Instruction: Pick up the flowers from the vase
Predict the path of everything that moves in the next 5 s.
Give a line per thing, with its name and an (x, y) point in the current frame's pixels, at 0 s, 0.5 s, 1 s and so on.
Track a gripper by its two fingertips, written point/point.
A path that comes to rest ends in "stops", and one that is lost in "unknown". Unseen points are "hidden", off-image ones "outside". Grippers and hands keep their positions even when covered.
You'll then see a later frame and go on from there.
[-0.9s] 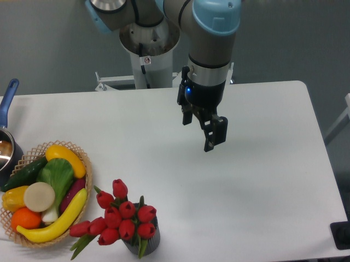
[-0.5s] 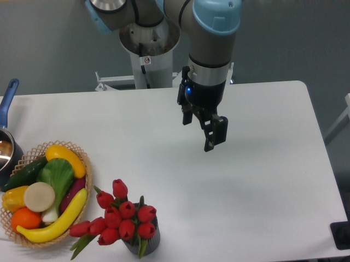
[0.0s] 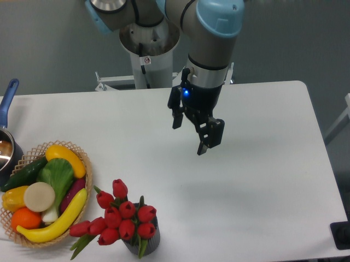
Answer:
gripper: (202, 151)/(180, 127) (189, 161)/(162, 138) (186, 166)/(156, 145) (179, 193)/(148, 169) (178, 202)/(148, 178) (166, 221)/(139, 194) (156, 225)/(132, 197) (151, 228)/(127, 200) (143, 233)/(120, 204) (137, 231)/(121, 212) (132, 231)/(121, 216)

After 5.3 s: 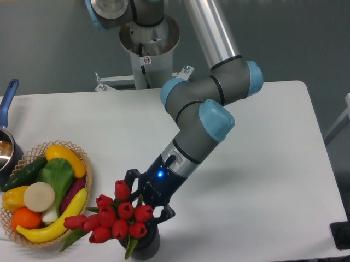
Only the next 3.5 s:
red tulip bouquet: (116, 220) (121, 213) (131, 205) (137, 199) (141, 193) (142, 188) (171, 184) (211, 180)
gripper: (132, 229)/(120, 215) (134, 223)/(121, 209) (142, 217)/(127, 202) (148, 215)/(133, 200) (149, 208)/(134, 194) (148, 204)/(132, 190) (165, 199)/(148, 185) (213, 197)/(196, 185)

